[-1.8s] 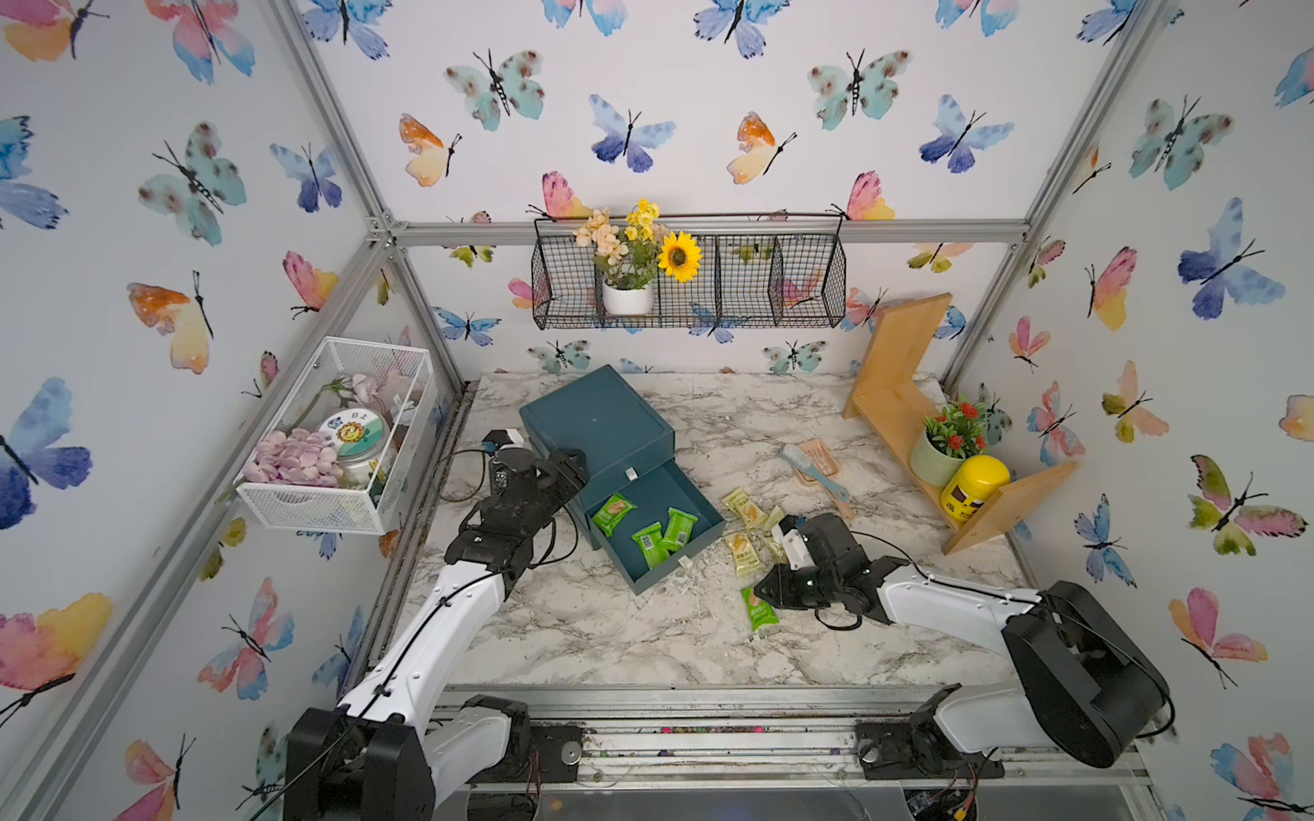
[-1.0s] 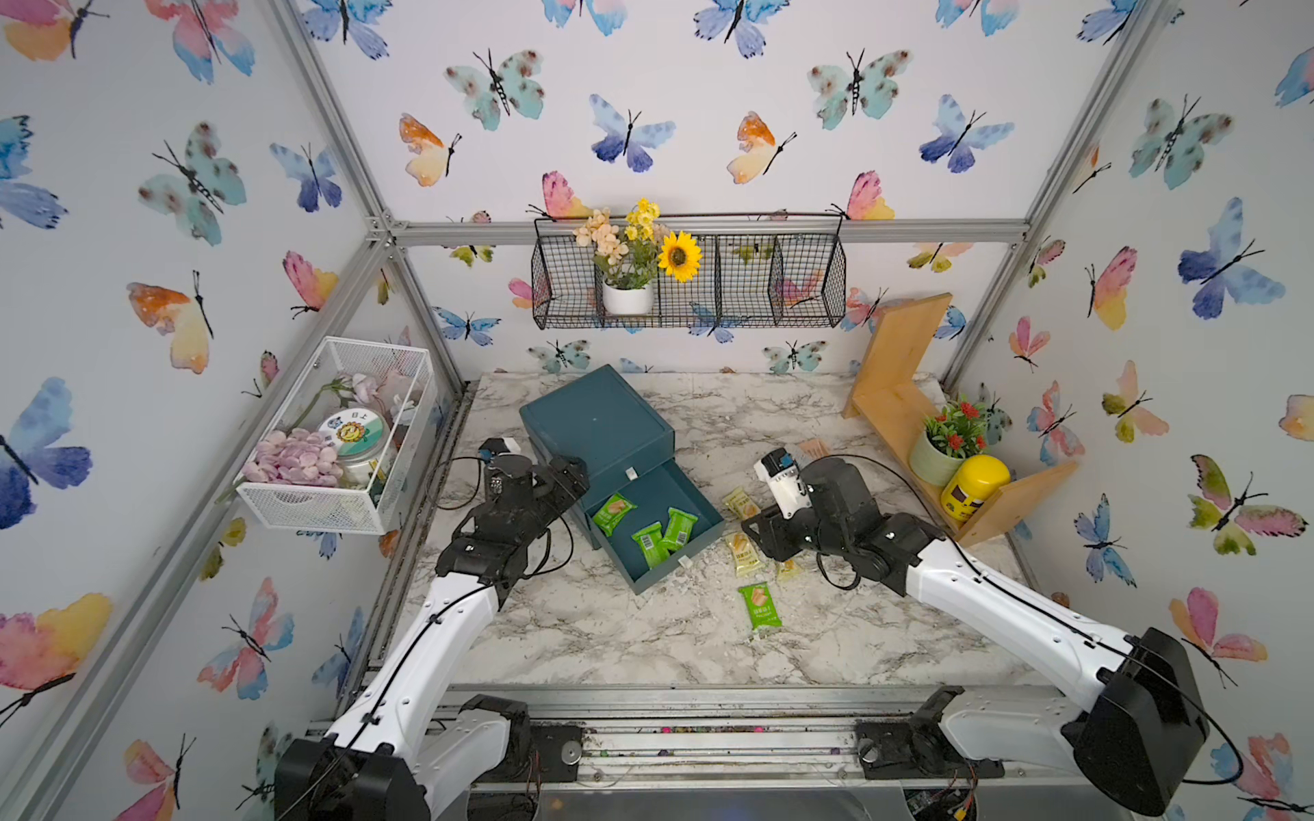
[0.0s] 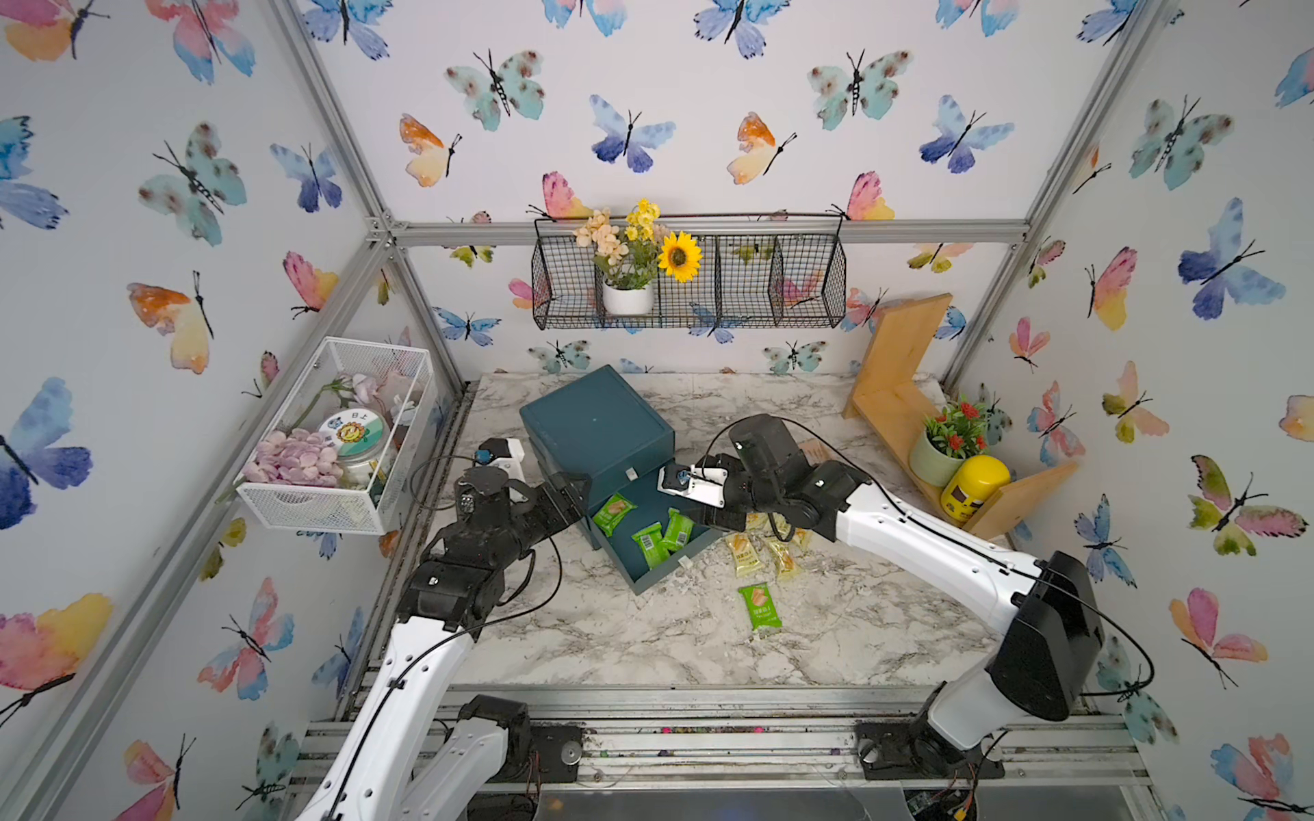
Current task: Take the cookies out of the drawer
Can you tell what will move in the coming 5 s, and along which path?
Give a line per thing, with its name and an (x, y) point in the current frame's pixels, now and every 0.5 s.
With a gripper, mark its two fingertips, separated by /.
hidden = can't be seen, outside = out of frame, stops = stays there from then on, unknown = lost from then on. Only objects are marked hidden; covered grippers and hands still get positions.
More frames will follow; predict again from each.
green cookie packet: (677, 530) hidden hidden (677, 530) (677, 532) (676, 535) (673, 539) (671, 542) (669, 544) (649, 555) (602, 584)
robot's left gripper: (558, 496)/(590, 479) (647, 524)/(689, 527) (654, 505)/(694, 512) (661, 507)/(700, 516) (662, 512)/(699, 522) (665, 514)/(696, 523) (650, 508)/(676, 518) (650, 514)/(684, 523) (650, 524)/(674, 529) (649, 514)/(672, 517) (606, 531)/(631, 529)
robot's right gripper: (683, 512)/(688, 478) (717, 559)/(735, 542) (706, 574)/(719, 564) stops

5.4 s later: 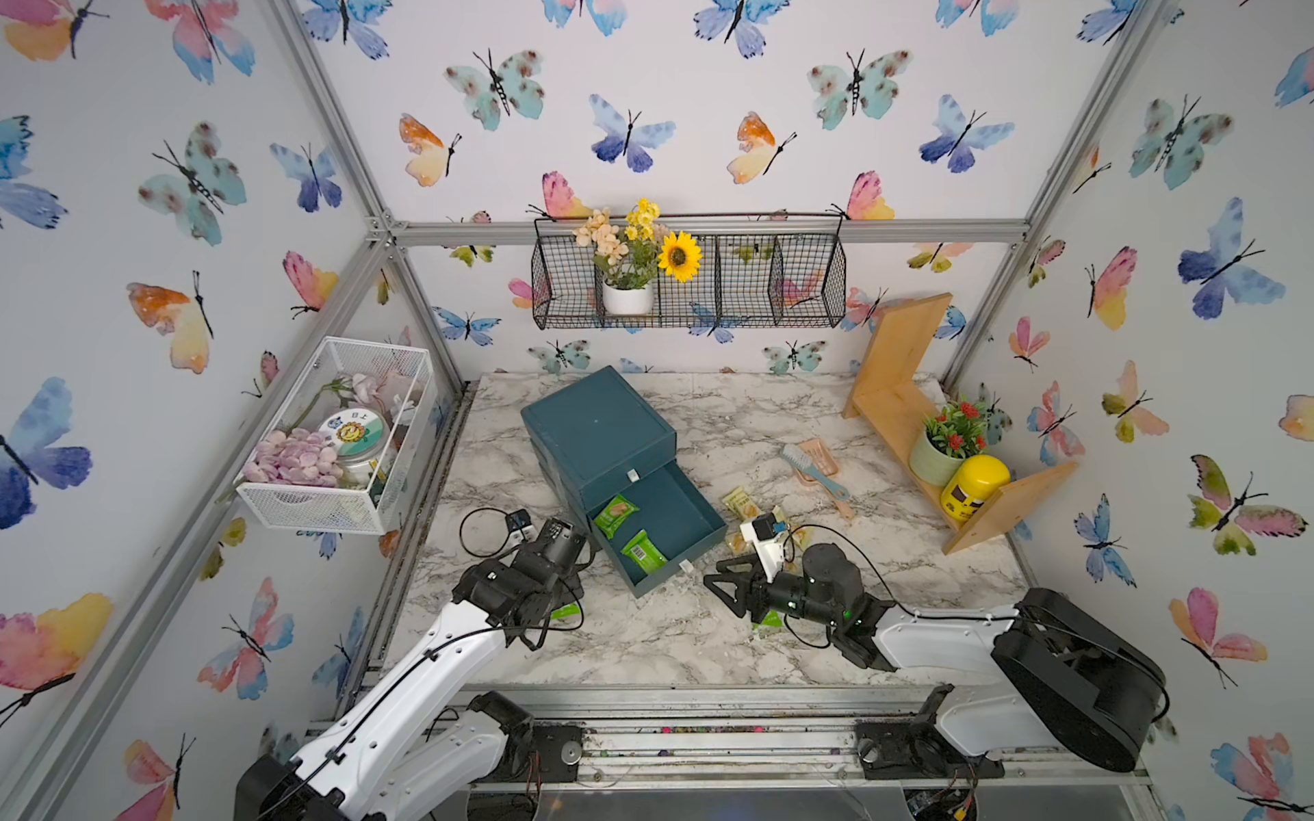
green cookie packet: (643, 552) (643, 552) (643, 552) hidden hidden hidden hidden hidden hidden hidden (811, 597)
robot's left gripper: (543, 588)/(563, 580) (545, 597)/(563, 586) (532, 598)/(565, 577) (556, 550)/(577, 527) (581, 559)/(595, 537) stops
robot's right gripper: (704, 580)/(716, 567) (707, 577)/(719, 563) (710, 575)/(724, 559) (654, 512)/(674, 496) (624, 547)/(647, 526) (626, 555)/(648, 534) (636, 549)/(653, 534) (637, 539)/(653, 526) (646, 502)/(664, 491) (740, 572)/(758, 566) (795, 582)/(812, 580)

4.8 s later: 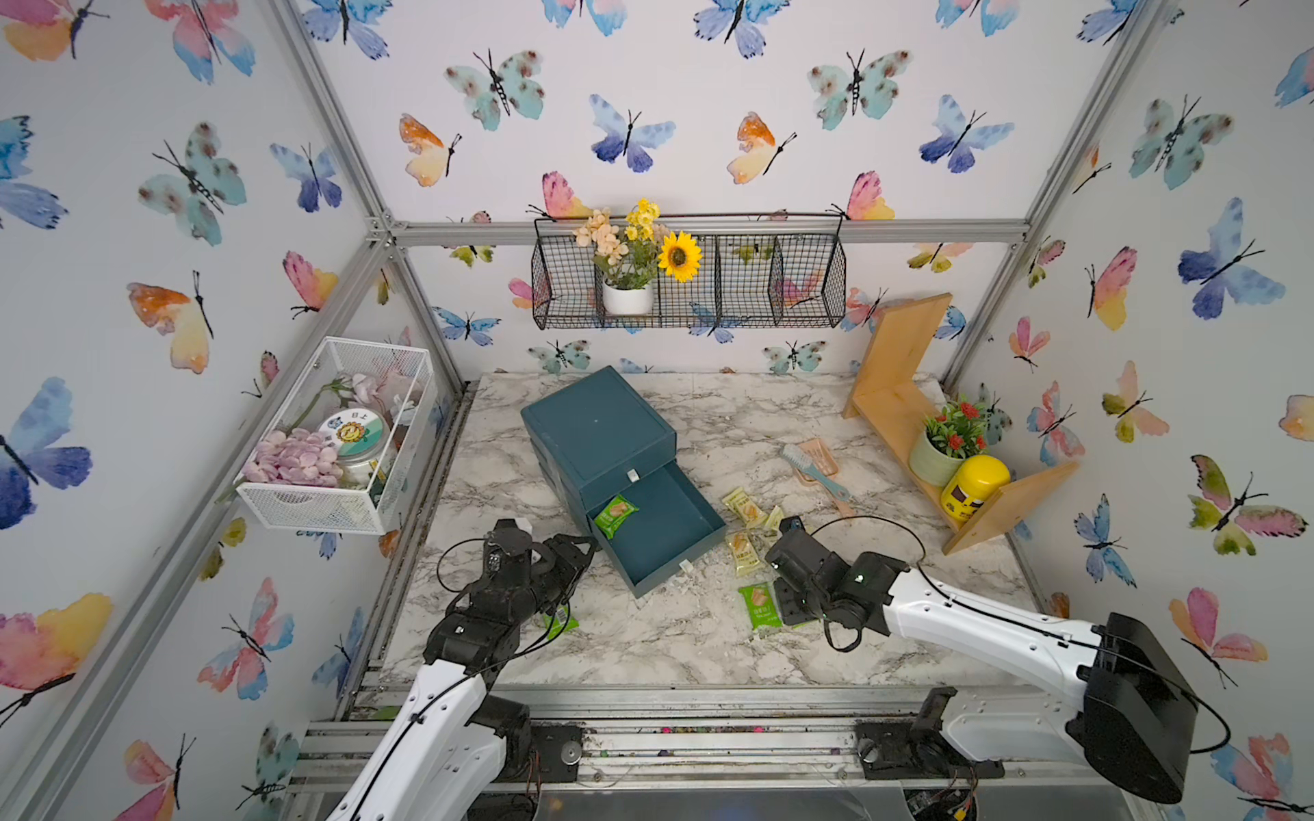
green cookie packet: (614, 515) (614, 515) (614, 515) (614, 515) (614, 515) (614, 515) (613, 514) (611, 513) (610, 513) (621, 514) (644, 507)
robot's left gripper: (583, 561)/(595, 540) (581, 559)/(593, 538) (578, 552)/(590, 531) (577, 539)/(587, 520) (572, 548)/(581, 528) (558, 561)/(567, 539) stops
robot's right gripper: (787, 591)/(804, 587) (786, 586)/(803, 582) (777, 541)/(808, 534) (688, 514)/(709, 492) (635, 525)/(636, 490) (632, 530)/(622, 503) (628, 527)/(620, 507) (621, 521)/(616, 508) (616, 514)/(615, 511) (631, 522)/(631, 519) (653, 516)/(653, 513)

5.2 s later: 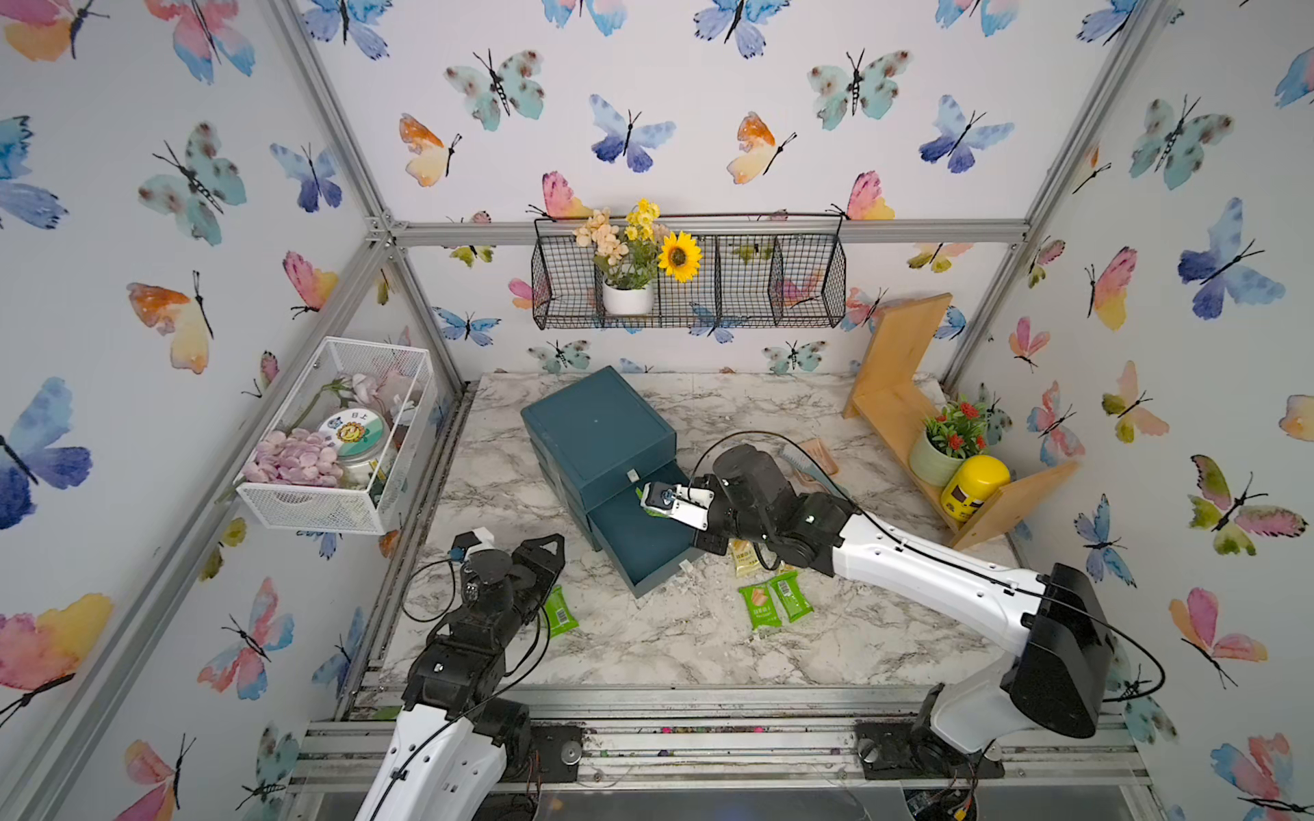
green cookie packet: (655, 501) (730, 523) (807, 564) (819, 581) (811, 577) hidden (811, 575) (811, 575) (811, 575) hidden hidden
teal drawer with pull tab: (657, 530) (657, 530) (657, 530) (657, 530) (657, 530) (657, 530) (657, 530) (657, 526) (634, 502) (614, 487) (608, 483)
robot's left gripper: (551, 557)/(560, 537) (550, 556)/(560, 536) (550, 555)/(560, 535) (550, 553)/(560, 534) (545, 540)/(558, 519) (542, 500)/(563, 473) (544, 486)/(573, 449) (547, 483)/(576, 445) (553, 488)/(576, 460) stops
robot's right gripper: (669, 511)/(670, 508) (745, 527)/(747, 526) (799, 549)/(801, 548) (820, 571)/(828, 567) (803, 556)/(825, 549) (746, 564)/(763, 556) (700, 600)/(714, 580) (672, 572)/(689, 554) (646, 539)/(664, 525) (615, 508)/(634, 496) (607, 500)/(628, 488)

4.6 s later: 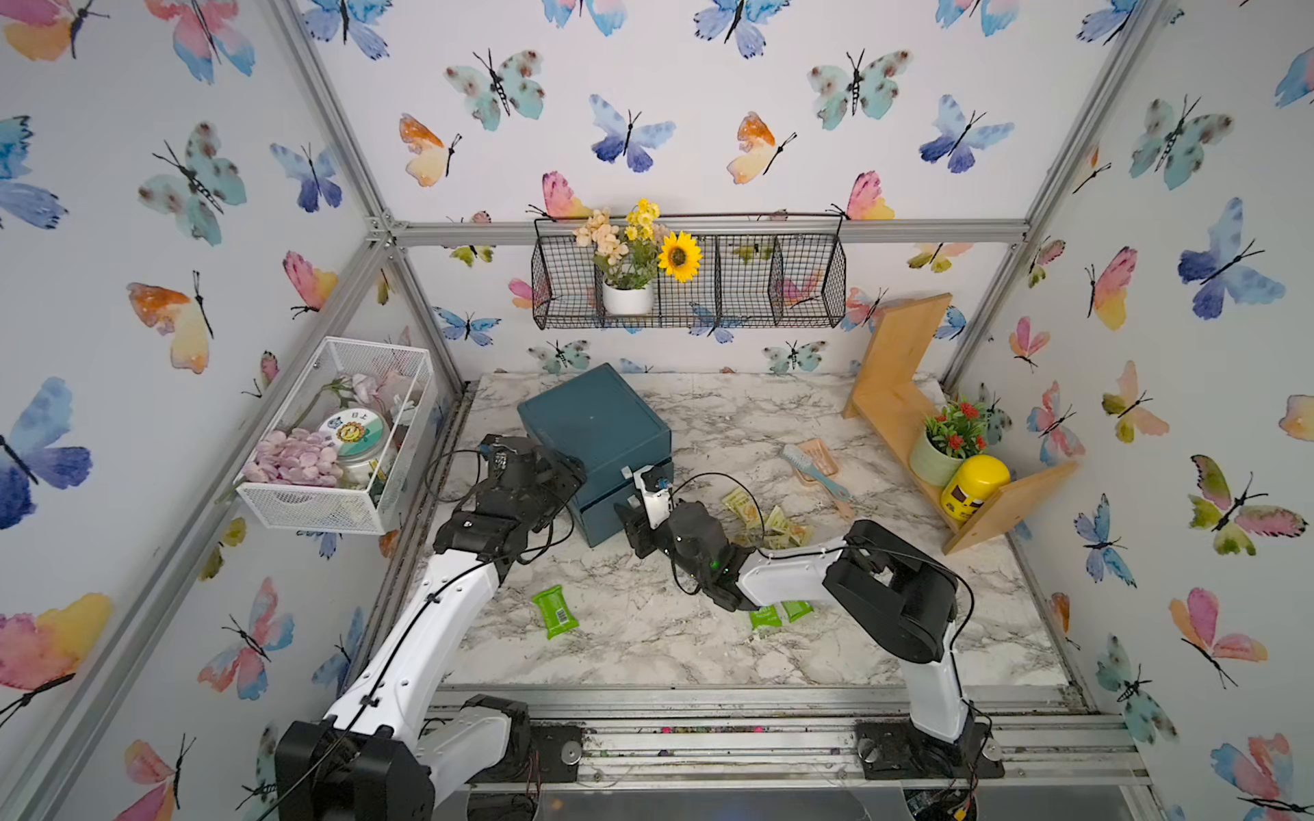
teal drawer with pull tab: (604, 445) (604, 445) (604, 445) (604, 445) (604, 445) (619, 467) (634, 487) (644, 498) stops
robot's right gripper: (612, 504)/(631, 493) (607, 503)/(629, 490) (616, 486)/(638, 480) (616, 473)/(631, 478) (622, 475)/(623, 475) (647, 502)/(648, 502) (665, 527)/(666, 527) (676, 538)/(676, 538) (681, 544)/(682, 545) (680, 544)/(694, 545) (679, 461)/(709, 456)

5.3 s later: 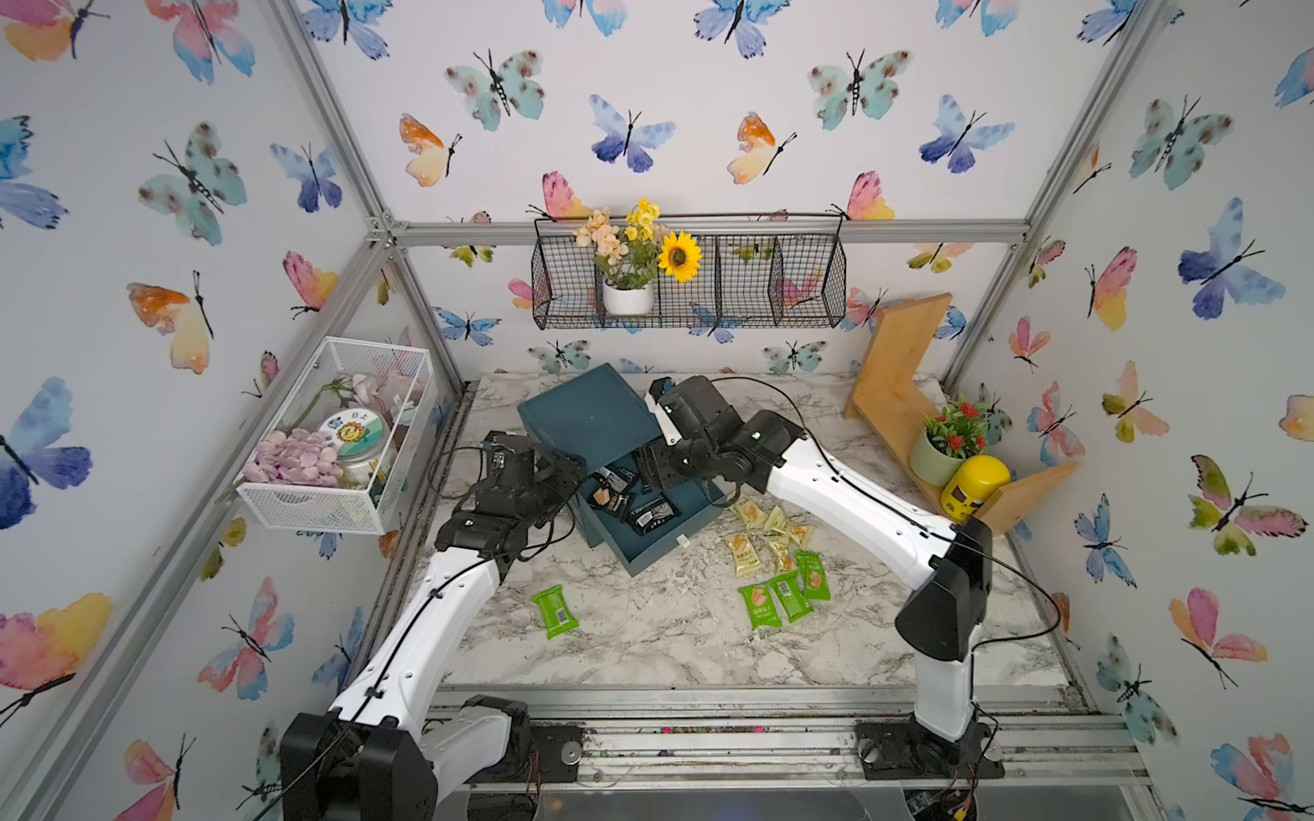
black cookie packet: (653, 470) (652, 471) (649, 473) (647, 473) (654, 465) (682, 482) hidden (735, 624) stops
robot's right gripper: (643, 461)/(676, 450) (642, 463)/(675, 453) (638, 469)/(670, 459) (642, 467)/(664, 459) (642, 463)/(662, 457) (658, 469)/(680, 462) (735, 530)/(757, 525) (740, 612)/(760, 606) (721, 620)/(741, 615) (720, 603)/(747, 596) (683, 494)/(710, 469)

